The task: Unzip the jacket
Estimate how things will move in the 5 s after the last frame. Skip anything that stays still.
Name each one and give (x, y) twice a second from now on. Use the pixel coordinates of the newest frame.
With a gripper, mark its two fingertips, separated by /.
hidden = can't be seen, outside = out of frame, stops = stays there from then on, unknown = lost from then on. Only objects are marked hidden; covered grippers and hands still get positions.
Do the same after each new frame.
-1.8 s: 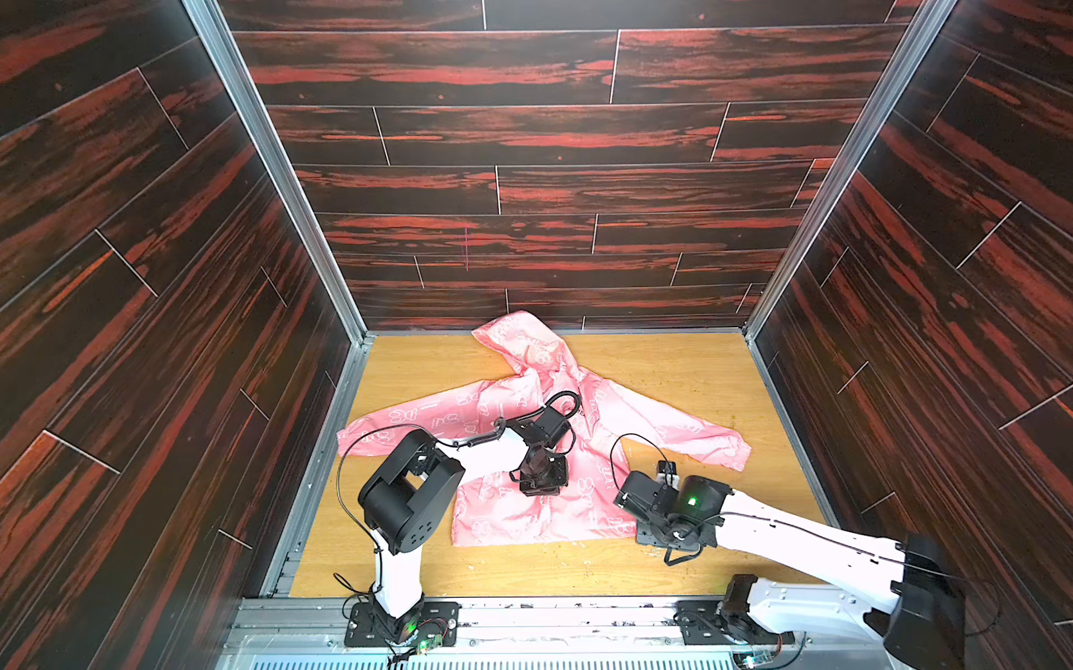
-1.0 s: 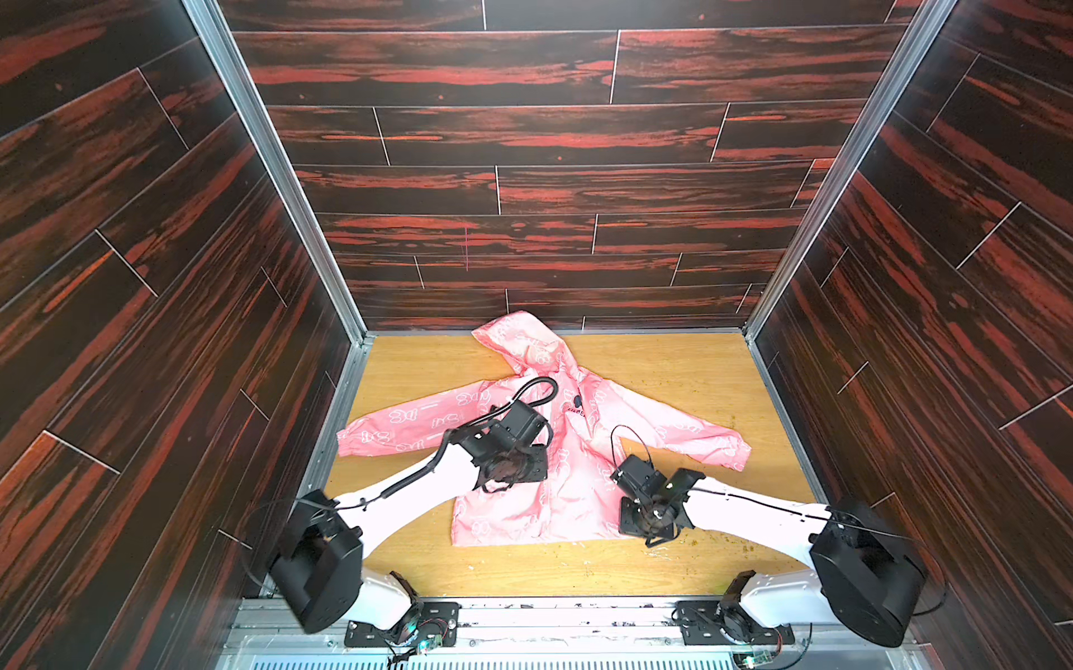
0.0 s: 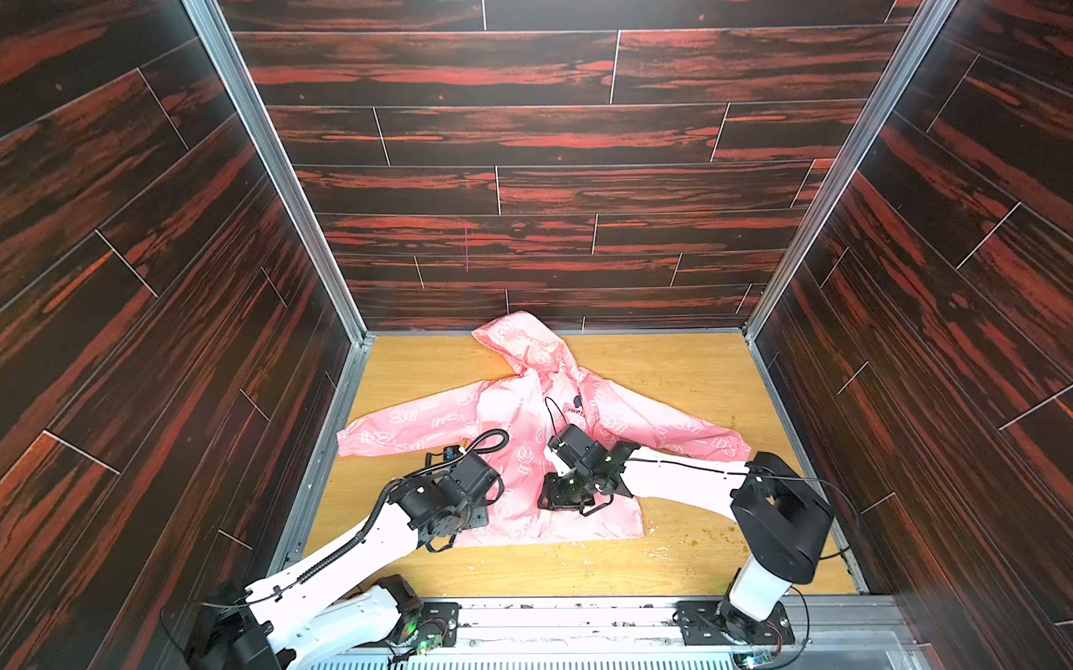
robot's left gripper: (455, 511)/(480, 507) (453, 513)/(478, 508) (452, 514)/(477, 510) (449, 507)/(480, 502) (435, 459)/(469, 450) (449, 426)/(455, 423) (418, 445)/(418, 445) (432, 407)/(442, 402) (487, 413)/(496, 409) (492, 426)/(499, 421) (468, 395)/(480, 387)
robot's right gripper: (538, 506)/(550, 506) (538, 519)/(549, 518) (544, 518)/(546, 518) (565, 533)/(574, 531) (580, 400)/(589, 401) (572, 383)/(578, 384) (569, 397)/(577, 398) (550, 399)/(556, 399) (541, 398)/(544, 399) (535, 388)/(546, 389) (506, 367)/(515, 365)

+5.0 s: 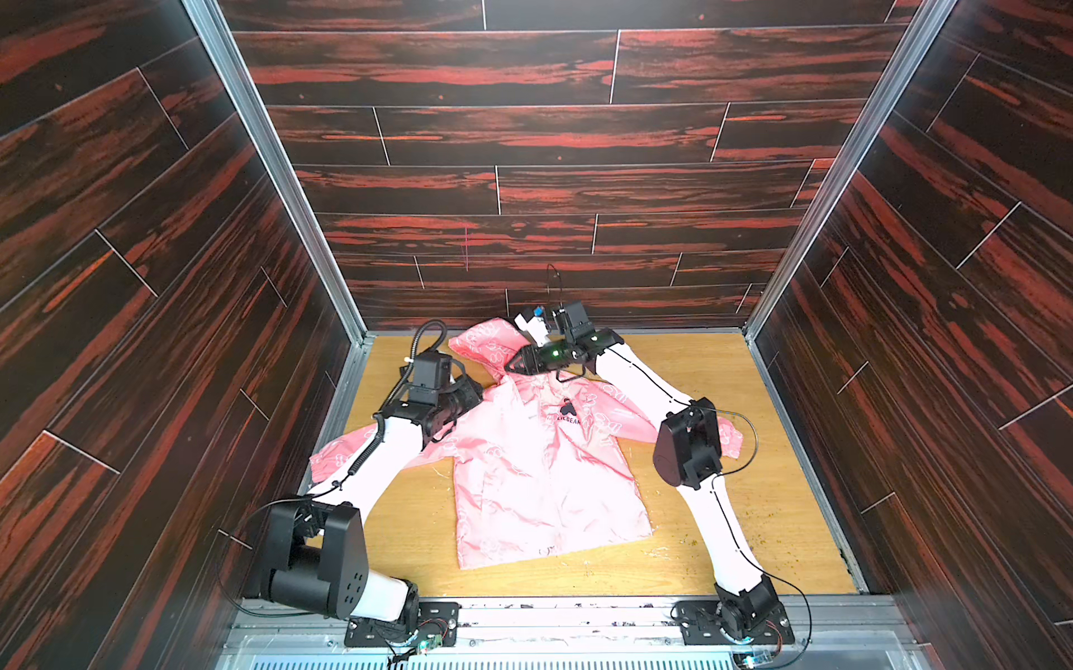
pink hooded jacket: (535, 452) (535, 452) (535, 452) (535, 452) (541, 448) (553, 442) (556, 441) (557, 441) (558, 451) (559, 463) (560, 471)
robot's left gripper: (468, 395)/(480, 387) (438, 421)/(452, 410) (432, 433)/(444, 423) (419, 445)/(423, 441) (409, 445)/(410, 445) (397, 425)/(401, 421) (415, 394)/(430, 385) (460, 394)/(465, 391) (478, 402)/(478, 402) (467, 422)/(471, 418) (398, 366)/(440, 353)
robot's right gripper: (506, 367)/(515, 365) (505, 376)/(516, 374) (508, 382)/(514, 381) (516, 384)/(516, 384) (537, 384)/(537, 384) (554, 384)/(555, 384) (563, 376)/(581, 374) (571, 356)/(583, 356) (574, 382)/(582, 382) (577, 405)/(589, 406) (657, 362)/(689, 362)

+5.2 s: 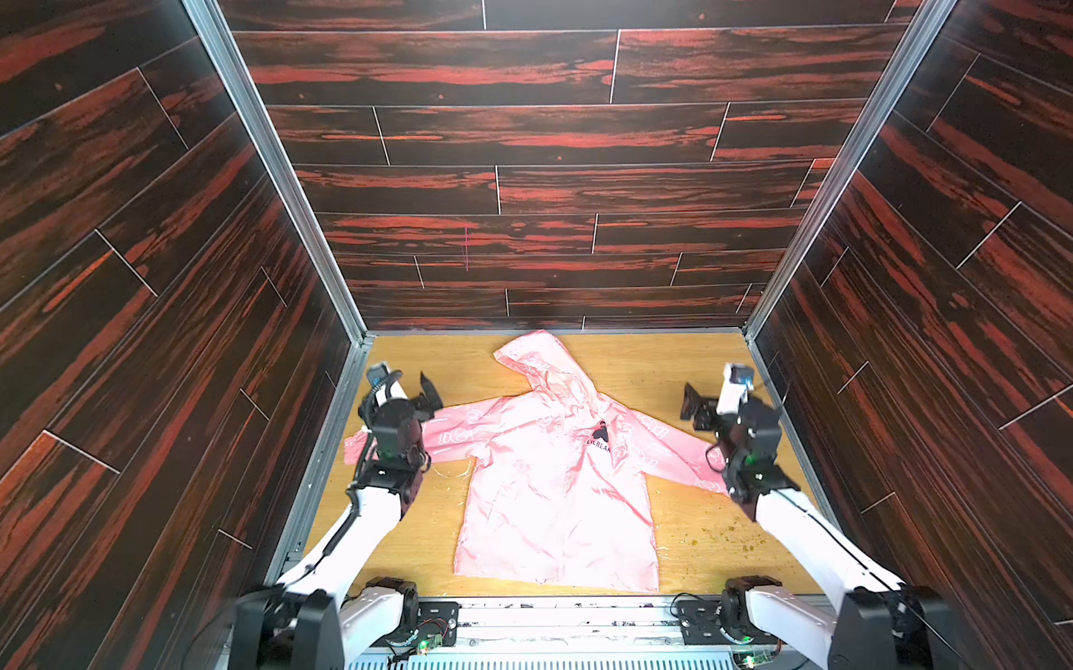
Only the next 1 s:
robot's left gripper: (377, 392)/(420, 376) (356, 441)/(396, 418) (378, 440)/(416, 426)
robot's right gripper: (686, 387)/(729, 389) (696, 422)/(733, 426) (697, 415)/(737, 419)

